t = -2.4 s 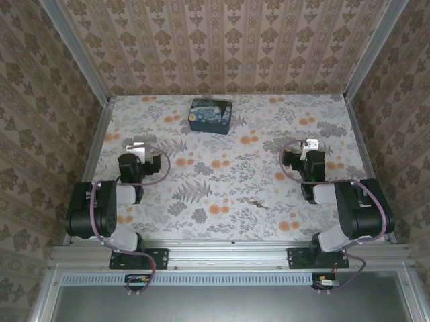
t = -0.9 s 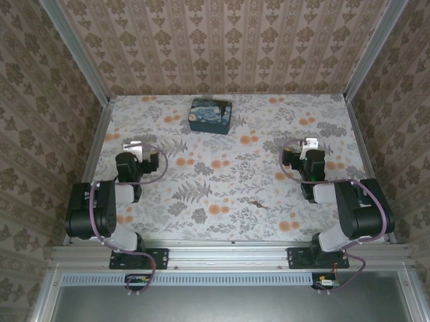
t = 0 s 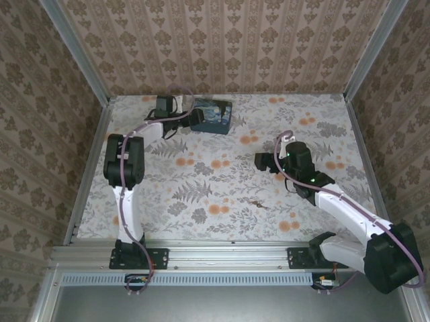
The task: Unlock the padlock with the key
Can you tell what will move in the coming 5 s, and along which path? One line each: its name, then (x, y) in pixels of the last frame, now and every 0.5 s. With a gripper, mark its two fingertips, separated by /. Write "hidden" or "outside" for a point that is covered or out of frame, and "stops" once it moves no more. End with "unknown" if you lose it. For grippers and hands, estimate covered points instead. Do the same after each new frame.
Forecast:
blue Starry Night tin box: (210, 116) (216, 116) (223, 130) (227, 140) (232, 150) (234, 158) (230, 158) (226, 158) stops
robot's left gripper: (185, 120)/(202, 116) (196, 115)/(205, 114) (202, 130)/(209, 129) (204, 151)/(218, 152) (216, 181)/(230, 181) (216, 163)/(228, 159) (211, 142)/(223, 138) (180, 135)/(202, 136) (163, 144)/(185, 145) (167, 164)/(190, 165) (169, 175)/(193, 177)
robot's right gripper: (258, 154)/(279, 153) (253, 158)/(274, 157) (254, 161)/(275, 160) (252, 153)/(274, 151) (243, 142)/(261, 139) (239, 153)/(254, 151) (212, 176)/(227, 172) (248, 173)/(260, 173) (256, 199)/(268, 198) (251, 201)/(260, 201) (252, 202)/(259, 201)

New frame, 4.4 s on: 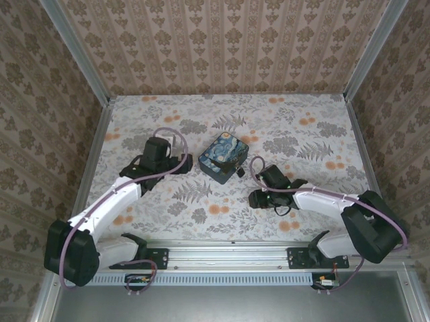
small metal keys on ring: hidden hidden hidden hidden hidden hidden hidden hidden (235, 189) (229, 186) (222, 183)
robot's left gripper: (164, 158)/(187, 159) (170, 175)/(194, 177) (168, 174)/(192, 176) (188, 186)/(210, 188) (218, 200)/(232, 197) (233, 200)/(243, 196) (231, 200)/(239, 193) (233, 195)/(239, 187) (232, 189)/(235, 177) (218, 185)/(221, 169) (216, 184)/(219, 170)
robot's right gripper: (251, 202)/(261, 201) (252, 202)/(259, 201) (253, 201)/(256, 200) (248, 198)/(248, 198) (250, 202)/(250, 202) (250, 199)/(251, 199) (249, 195)/(249, 195) (245, 192)/(245, 192) (235, 187)/(235, 187) (226, 178)/(226, 178) (215, 179)/(215, 179)

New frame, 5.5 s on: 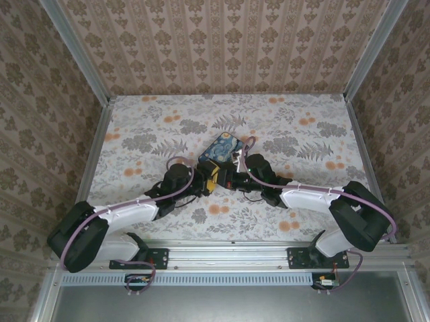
small metal keys on ring: (216, 180) (214, 179) (213, 178) (212, 178) (211, 179) (208, 178) (217, 170) (219, 167) (220, 165) (219, 163) (221, 168)
robot's left gripper: (216, 180)/(218, 167) (215, 177)/(216, 167) (212, 176)/(213, 169) (211, 174)/(211, 170) (210, 173)/(210, 172) (207, 169)/(207, 169) (218, 163)/(218, 163) (221, 160)/(221, 160) (220, 158)/(220, 158) stops
robot's right gripper: (214, 179)/(214, 179) (211, 176)/(212, 176) (211, 177)/(211, 177) (210, 176)/(211, 176) (210, 176)/(210, 176) (215, 176)/(219, 177) (219, 174)/(223, 172) (221, 172)/(224, 171) (219, 169)/(221, 169) (217, 166)/(218, 166) (218, 165)/(218, 165)

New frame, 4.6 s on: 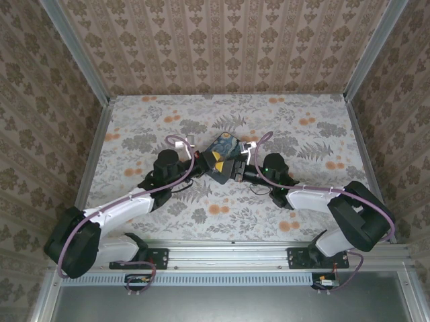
small metal keys on ring: (219, 163) (222, 169) (224, 176) (227, 182) (227, 183) (227, 181) (228, 174) (228, 168) (228, 165) (226, 165) (237, 163)
robot's left gripper: (219, 156)/(219, 156) (217, 158)/(219, 156) (216, 164)/(219, 163) (224, 173)/(226, 173) (224, 176)/(224, 177) (225, 173)/(225, 173) (225, 161)/(225, 161) stops
robot's right gripper: (217, 165)/(218, 165) (220, 166)/(220, 166) (228, 172)/(229, 172) (228, 181)/(229, 181) (228, 182)/(229, 181) (232, 176)/(235, 174) (232, 164)/(234, 162) (230, 162)/(232, 162) (227, 164)/(228, 164) stops

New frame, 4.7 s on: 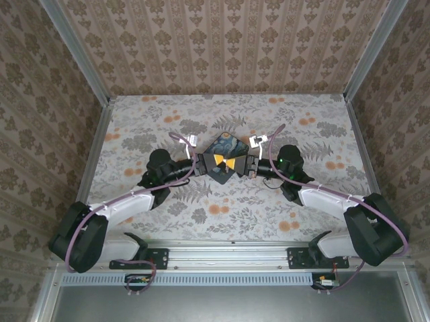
blue Starry Night tin box: (224, 158) (224, 158) (224, 157) (224, 155) (223, 154) (223, 154) (224, 152) (225, 151) (227, 149) (235, 142) (239, 135)
small black padlock: (241, 172) (241, 172) (241, 172) hidden hidden hidden hidden hidden hidden (237, 147) (236, 140)
small metal keys on ring: (226, 165) (245, 161) (265, 158) (282, 157) (279, 158) (276, 159) (268, 164) (260, 170) (253, 169) (251, 160) (247, 157)
robot's left gripper: (223, 158)/(223, 158) (216, 161)/(220, 160) (226, 181)/(239, 178) (234, 176)/(247, 170) (233, 174)/(244, 167) (233, 172)/(239, 168) (233, 171)/(237, 168) (237, 165)/(239, 163) (237, 159)/(239, 158) (239, 151)/(239, 150) (241, 144)/(241, 143)
robot's right gripper: (227, 162)/(227, 162) (234, 167)/(234, 167) (269, 157)/(269, 157) (284, 155)/(284, 155) (280, 156)/(281, 156) (279, 156)/(279, 156) (274, 163)/(275, 163) (261, 174)/(261, 174) (254, 169)/(254, 170) (253, 161)/(253, 161) (249, 158)/(249, 158)

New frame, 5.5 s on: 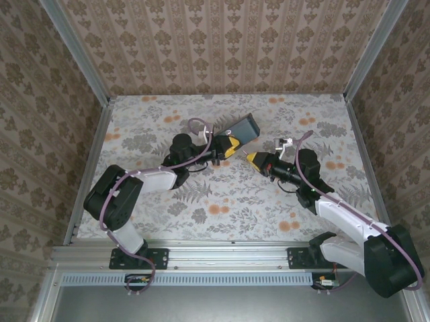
blue Starry Night tin box: (237, 135) (237, 135) (236, 135) (236, 135) (235, 134) (235, 134) (234, 133) (233, 132) (230, 131) (228, 130) (225, 128)
small black padlock: (234, 140) (233, 140) (232, 140) (232, 140) (231, 140) (231, 140) (231, 140) (230, 139) (229, 139) (226, 138) (224, 138)
small metal keys on ring: (246, 154) (244, 153) (244, 152) (242, 153) (241, 152) (241, 152) (241, 152) (240, 151) (239, 151) (236, 150) (232, 148)
robot's right gripper: (248, 157)/(248, 157) (246, 156)/(246, 156) (246, 155)/(246, 156) (244, 156)/(244, 157) (244, 155)/(244, 155) (244, 155)/(244, 155) (243, 156)/(244, 156) (243, 154)/(243, 155) (241, 154)/(242, 154) (240, 154)/(240, 154) (235, 151)/(235, 151)

